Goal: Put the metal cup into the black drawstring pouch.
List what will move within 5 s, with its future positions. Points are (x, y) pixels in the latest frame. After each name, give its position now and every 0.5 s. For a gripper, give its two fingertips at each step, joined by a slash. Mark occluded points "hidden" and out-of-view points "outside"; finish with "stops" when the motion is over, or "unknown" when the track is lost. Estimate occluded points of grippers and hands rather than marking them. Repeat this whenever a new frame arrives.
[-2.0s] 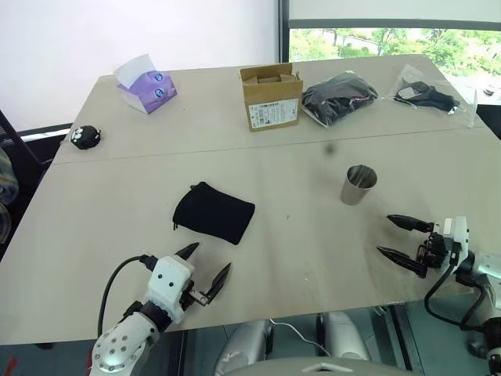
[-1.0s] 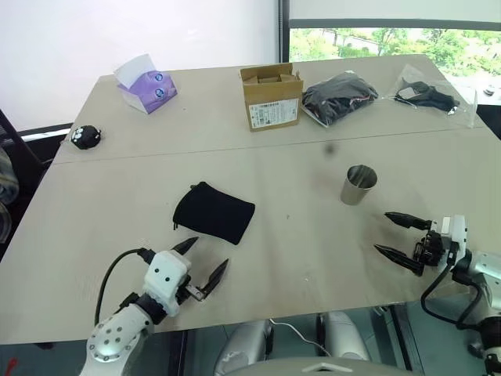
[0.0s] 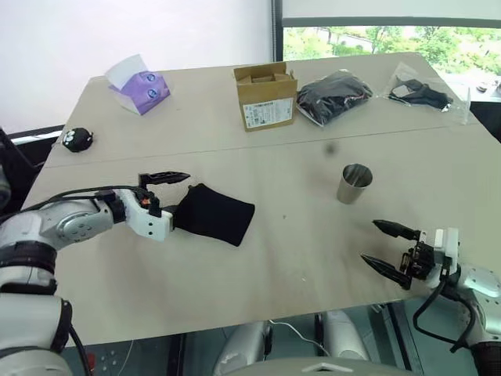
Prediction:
black drawstring pouch: (214, 214) (229, 220) (255, 227) (265, 214) (231, 154) (260, 145) (276, 143) (296, 137) (291, 139) (287, 139) (291, 139)
metal cup: (355, 184) (355, 184) (355, 184) (355, 184) (355, 184) (356, 185) (355, 182) (329, 146) (303, 131) (297, 143) (296, 139)
left gripper: (190, 175)/(190, 209) (207, 187)/(205, 215) (225, 214)/(225, 218) (236, 204)/(236, 207) (223, 153)/(226, 156) (260, 147)/(261, 150) (277, 145)/(278, 148) (284, 131)/(285, 134) (282, 129)/(283, 132) (289, 128)/(290, 132) (297, 132)/(297, 136)
right gripper: (373, 221)/(361, 255) (367, 222)/(360, 262) (365, 221)/(358, 262) (366, 218)/(357, 258) (379, 173)/(358, 205) (346, 167)/(336, 202) (351, 177)/(347, 195) (325, 144)/(322, 159) (298, 137)/(293, 145) (293, 140)/(289, 152) (293, 134)/(287, 148)

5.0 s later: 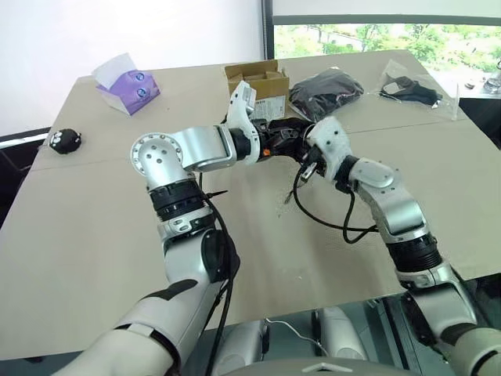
black drawstring pouch: (291, 139) (293, 152) (295, 151) (298, 151) (298, 150) (297, 150) (294, 149) (294, 150) (292, 149) (298, 153) (303, 162)
left gripper: (297, 132)/(297, 136) (301, 136)/(302, 139) (299, 133)/(300, 136) (296, 131)/(297, 134) (294, 128)/(295, 132) (294, 130)/(294, 133) (284, 129)/(285, 132) (283, 133)/(285, 137) (285, 127)/(286, 131) (283, 120)/(285, 124) (276, 112)/(280, 115)
right gripper: (293, 134)/(287, 148) (290, 149)/(284, 164) (296, 158)/(287, 175) (302, 167)/(290, 186) (308, 176)/(295, 196) (322, 181)/(310, 197) (315, 173)/(313, 176) (344, 115)/(341, 120) (345, 39)/(340, 45) (344, 68)/(337, 77) (341, 143)/(333, 155)

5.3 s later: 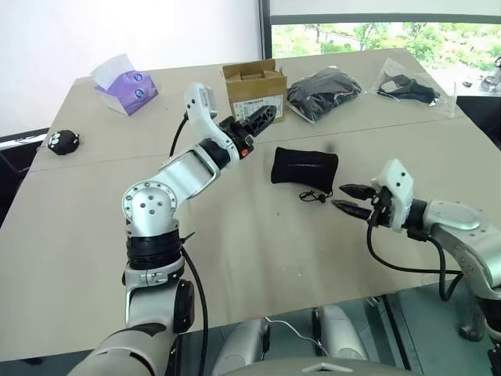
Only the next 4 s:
black drawstring pouch: (305, 168) (309, 166) (310, 166) (312, 162) (315, 158) (291, 152) (275, 163) (277, 159) (301, 135)
left gripper: (272, 107)/(276, 110) (259, 103)/(263, 107) (256, 101)/(259, 105) (263, 89)/(279, 101) (274, 74)/(305, 95) (283, 66)/(310, 93) (295, 81)/(303, 91) (292, 103)/(299, 111) (280, 121)/(299, 136)
right gripper: (339, 187)/(331, 201) (318, 189)/(306, 211) (309, 191)/(304, 198) (304, 130)/(299, 134) (299, 52)/(293, 58) (281, 49)/(277, 55) (280, 54)/(276, 60) outside outside

